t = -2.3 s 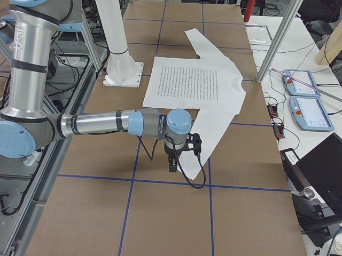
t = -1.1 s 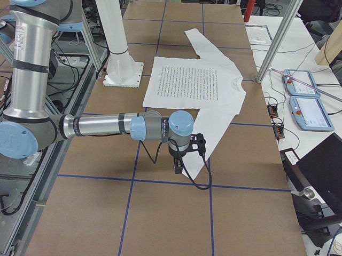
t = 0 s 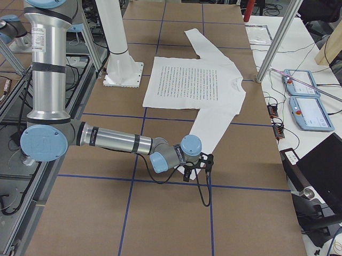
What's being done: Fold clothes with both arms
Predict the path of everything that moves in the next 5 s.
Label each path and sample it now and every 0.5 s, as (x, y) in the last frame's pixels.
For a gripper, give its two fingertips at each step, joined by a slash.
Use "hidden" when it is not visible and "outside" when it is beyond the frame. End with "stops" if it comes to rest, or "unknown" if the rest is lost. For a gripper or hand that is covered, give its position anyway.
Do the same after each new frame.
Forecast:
white printed long-sleeve shirt: (198, 94) (198, 94) (198, 94) (198, 94) (198, 94) (198, 94) (198, 94) (198, 94) (198, 93) (198, 91) (198, 86)
robot's right gripper: (191, 162)/(187, 177) (194, 166)/(190, 180) (194, 167)/(190, 180) (194, 168)/(190, 181) (194, 168)/(190, 180) (193, 169)/(190, 180) (193, 170)/(190, 181) (191, 173)/(189, 180) (190, 175)/(190, 175) (200, 144)/(200, 144) (215, 96)/(215, 96)

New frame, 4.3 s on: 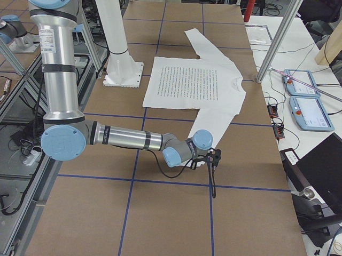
white printed long-sleeve shirt: (198, 93) (198, 88) (197, 83) (197, 80) stops
robot's left gripper: outside outside outside outside outside outside outside (193, 5)/(192, 8) (194, 21)/(194, 23) (195, 28)/(195, 31) (195, 29)/(195, 32)
robot's right gripper: (195, 161)/(195, 161) (209, 115)/(209, 115) (222, 71)/(222, 72) (214, 52)/(214, 52) (209, 46)/(209, 47) (207, 48)/(207, 48) (210, 44)/(207, 51) (211, 45)/(206, 55) (210, 51)/(205, 62) (209, 54)/(203, 65) (208, 55)/(203, 66)

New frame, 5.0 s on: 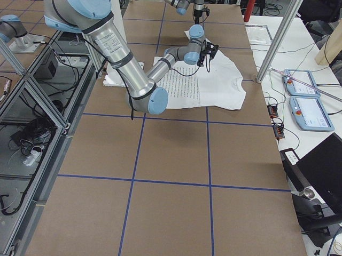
robot's left gripper: (195, 29)/(195, 32) (196, 28)/(196, 31) (196, 28)/(196, 31) (196, 28)/(196, 31) (195, 28)/(196, 31) (195, 29)/(195, 31) (196, 30)/(196, 30) (201, 32)/(201, 32) (202, 48)/(203, 48) (208, 68)/(208, 68) (203, 83)/(203, 83)
robot's right gripper: (208, 55)/(203, 66) (208, 55)/(202, 66) (208, 55)/(202, 66) (208, 55)/(202, 66) (208, 55)/(202, 66) (208, 55)/(202, 66) (208, 54)/(202, 65) (211, 62)/(205, 74) (212, 73)/(207, 86) (210, 83)/(205, 97) (209, 91)/(205, 105)

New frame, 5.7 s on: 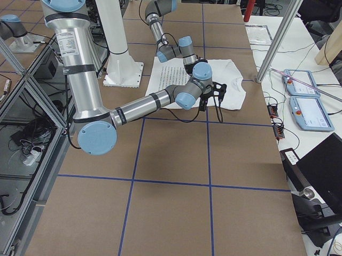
robot's left gripper: (198, 92)/(198, 92) (198, 93)/(198, 93) (197, 94)/(197, 95) (196, 93)/(198, 94) (193, 75)/(196, 77) (189, 54)/(190, 56) (187, 49)/(188, 51) stops
robot's right gripper: (209, 95)/(205, 109) (209, 96)/(205, 109) (209, 96)/(205, 109) (208, 95)/(204, 109) (193, 91)/(186, 104) (165, 91)/(157, 101) (150, 96)/(141, 105) (148, 98)/(140, 105) (148, 101)/(141, 107) stops

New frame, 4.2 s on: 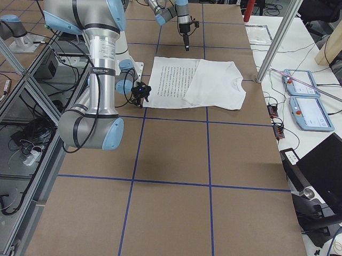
robot's left gripper: (186, 49)/(187, 51) (187, 49)/(187, 51) (187, 49)/(187, 52) (187, 49)/(187, 52) (181, 49)/(183, 51) (165, 49)/(168, 52) (155, 54)/(157, 58) (154, 55)/(156, 59) (156, 57)/(156, 57) (155, 54)/(155, 54) (148, 46)/(148, 46)
robot's right gripper: (148, 102)/(142, 107) (147, 102)/(142, 107) (147, 102)/(142, 107) (145, 104)/(144, 105) (144, 102)/(144, 103) (144, 102)/(144, 102) (145, 101)/(145, 101) (146, 101)/(145, 101) (146, 101)/(146, 101) (145, 98)/(145, 98) (139, 91)/(139, 92)

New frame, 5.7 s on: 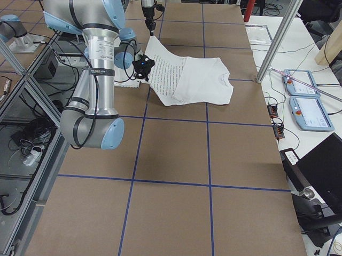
white printed long-sleeve shirt: (188, 78) (195, 79) (201, 80) (204, 80) stops
robot's left gripper: (152, 36)/(152, 36) (173, 37)/(173, 37) (196, 44)/(196, 44) (211, 45)/(211, 45) (216, 50)/(216, 50) (218, 53)/(218, 53) stops
robot's right gripper: (147, 81)/(147, 81) (172, 83)/(172, 83) (196, 87)/(196, 87) (211, 93)/(211, 93) (221, 97)/(221, 97) (222, 98)/(222, 98) (224, 96)/(222, 99) (218, 92)/(214, 97) (198, 94)/(193, 99) (192, 97)/(186, 102) (189, 101)/(183, 106)

